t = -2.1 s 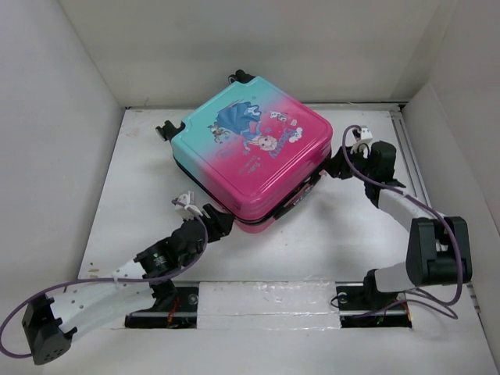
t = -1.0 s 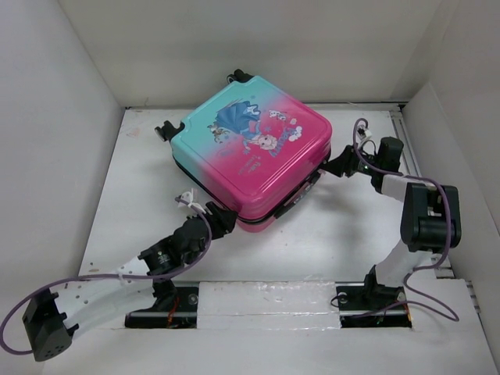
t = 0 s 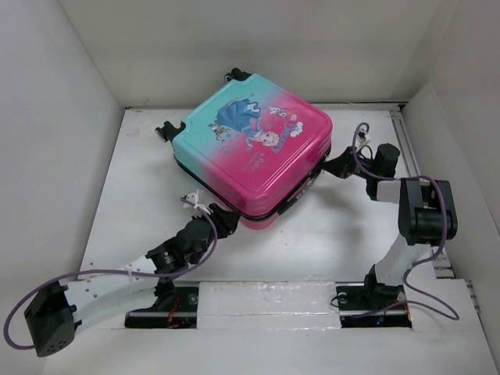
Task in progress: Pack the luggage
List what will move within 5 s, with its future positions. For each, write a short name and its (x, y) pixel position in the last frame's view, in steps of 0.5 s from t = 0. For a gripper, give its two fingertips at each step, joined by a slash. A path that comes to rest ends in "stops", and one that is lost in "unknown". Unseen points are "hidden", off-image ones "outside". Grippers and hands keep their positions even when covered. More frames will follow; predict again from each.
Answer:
pink and teal suitcase: (252, 149) (253, 145) (255, 142) (258, 144) (262, 149) (262, 150) (262, 150) (262, 151) (257, 152) (262, 150) (267, 145)
robot's left gripper: (231, 214)/(238, 212) (241, 219)/(248, 219) (247, 211)/(254, 210) (254, 210)/(264, 210) (203, 127)/(220, 113) (162, 145)/(167, 122) (177, 144)/(181, 122) (181, 140)/(182, 126) (171, 148)/(172, 136) (194, 179)/(199, 169) (220, 189)/(227, 181)
robot's right gripper: (320, 165)/(320, 165) (309, 176)/(310, 176) (273, 211)/(274, 210) (261, 215)/(261, 215) (275, 228)/(275, 228) (275, 229)/(275, 229) (275, 230)/(275, 230) (272, 230)/(272, 230) (288, 211)/(288, 211) (291, 205)/(291, 205) (304, 185)/(304, 185)

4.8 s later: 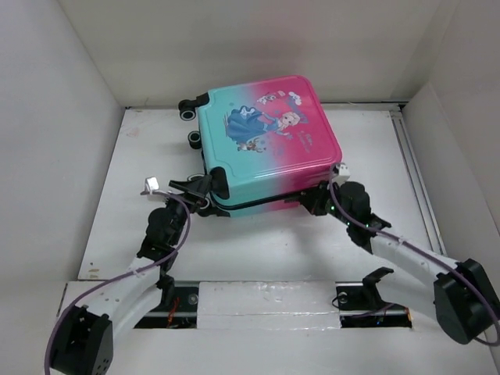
pink and teal suitcase: (266, 146) (270, 144) (277, 146) (286, 140) (289, 143) (288, 148) (288, 150) (287, 152) (286, 152) (287, 151) (285, 146)
robot's left gripper: (205, 186)/(210, 177) (255, 198)/(266, 194) (281, 203)/(290, 199) (313, 197)/(323, 192) (317, 195)/(333, 190) (243, 147)/(269, 142) (171, 185)/(190, 165) (196, 170)/(213, 157) (199, 166)/(214, 156) (200, 162)/(209, 156) (208, 176)/(215, 172)
robot's right gripper: (298, 198)/(298, 198) (273, 216)/(273, 216) (284, 219)/(284, 219) (284, 207)/(284, 207) (289, 205)/(289, 205) (285, 219)/(285, 219) (284, 220)/(284, 220) (280, 223)/(280, 223) (278, 222)/(278, 222) (280, 223)/(280, 223) (302, 210)/(302, 210)

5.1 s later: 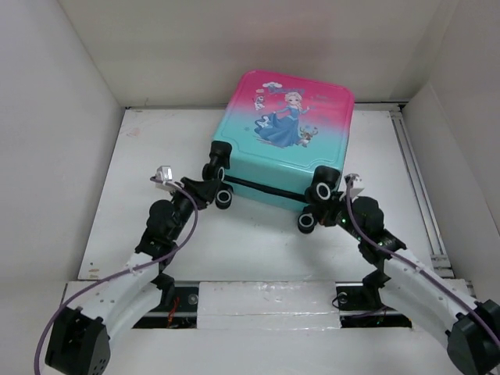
pink and teal suitcase: (284, 145) (290, 142) (296, 139) (298, 137) (297, 138) (297, 138) (297, 139) (303, 140) (319, 143) (313, 138) (319, 142)
robot's left gripper: (213, 181)/(218, 179) (252, 193)/(254, 193) (222, 184)/(239, 178) (220, 190)/(240, 182) (230, 186)/(250, 182) (233, 183)/(252, 181) (240, 178)/(253, 175) (240, 176)/(252, 172) (265, 182)/(276, 179) (284, 205)/(285, 205) (252, 184)/(272, 181)
robot's right gripper: (307, 205)/(307, 205) (278, 219)/(278, 219) (312, 203)/(312, 203) (339, 188)/(339, 188) (337, 190)/(337, 190) (335, 191)/(335, 191) (334, 192)/(334, 192) (328, 195)/(328, 195) (301, 199)/(301, 199) (288, 190)/(288, 190) (315, 196)/(315, 196)

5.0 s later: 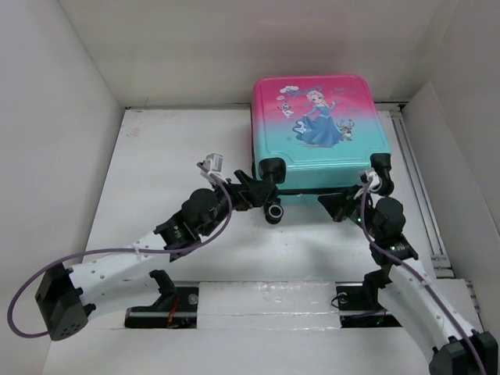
pink and teal suitcase: (320, 142) (320, 142) (320, 142) (320, 142) (296, 150) (268, 147) (272, 143) stops
robot's left gripper: (253, 185)/(273, 183) (261, 188)/(287, 189) (272, 189)/(285, 190) (274, 190)/(286, 191) (269, 209)/(280, 211) (270, 211)/(282, 212) (275, 206)/(287, 206) (279, 205)/(289, 204) stops
robot's right gripper: (318, 196)/(318, 196) (303, 212)/(310, 208) (315, 189)/(325, 187) (383, 135)/(398, 143) (340, 119)/(350, 121) (308, 104)/(320, 103) (314, 183)/(315, 182) (296, 208)/(302, 203) (287, 200)/(293, 195) (282, 209)/(285, 207) (284, 204)/(289, 200)

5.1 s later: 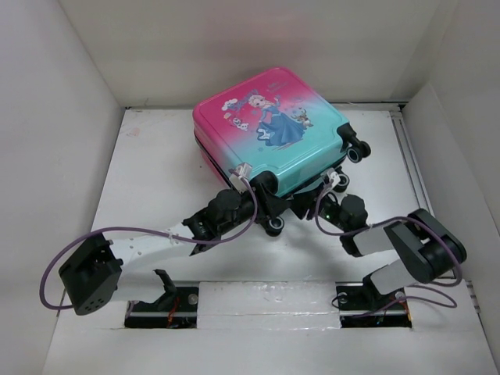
pink and teal suitcase: (273, 141) (272, 141) (272, 140) (275, 139) (290, 136) (303, 133) (309, 139) (315, 144) stops
robot's left gripper: (279, 204)/(290, 203) (279, 203)/(289, 202) (278, 202)/(289, 201) (279, 202)/(290, 201) (297, 196)/(307, 194) (304, 191)/(314, 188) (308, 198)/(326, 195) (245, 161)/(258, 163) (267, 219)/(282, 223) (292, 210)/(307, 216) (293, 212)/(307, 218)
robot's right gripper: (284, 200)/(290, 195) (283, 197)/(286, 195) (281, 200)/(283, 198) (279, 202)/(281, 201) (270, 217)/(272, 216) (259, 201)/(261, 201) (240, 244)/(256, 236) (237, 244)/(254, 235) (289, 198)/(311, 195) (317, 192)/(344, 191) (314, 195)/(339, 191)

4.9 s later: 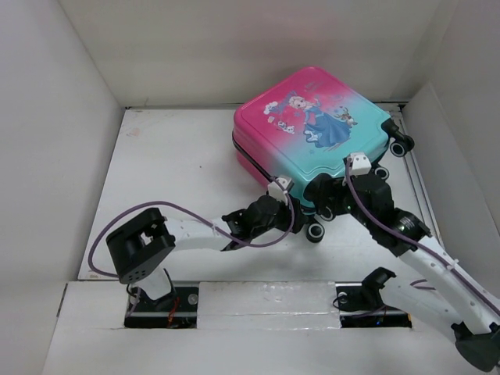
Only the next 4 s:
pink and teal suitcase: (315, 144) (315, 144) (315, 144) (315, 144) (314, 144) (312, 145) (310, 145) (300, 151) (294, 156)
robot's left gripper: (293, 212)/(307, 218) (298, 211)/(306, 214) (300, 213)/(305, 215) (304, 214)/(306, 215) (293, 210)/(295, 210) (277, 202)/(279, 202) (252, 196)/(265, 195) (204, 179)/(227, 169) (187, 177)/(207, 169)
robot's right gripper: (314, 195)/(339, 191) (312, 199)/(336, 194) (312, 204)/(336, 200) (314, 207)/(334, 204) (315, 207)/(334, 205) (313, 209)/(332, 206) (300, 210)/(317, 206) (251, 219)/(265, 211) (258, 220)/(280, 203)

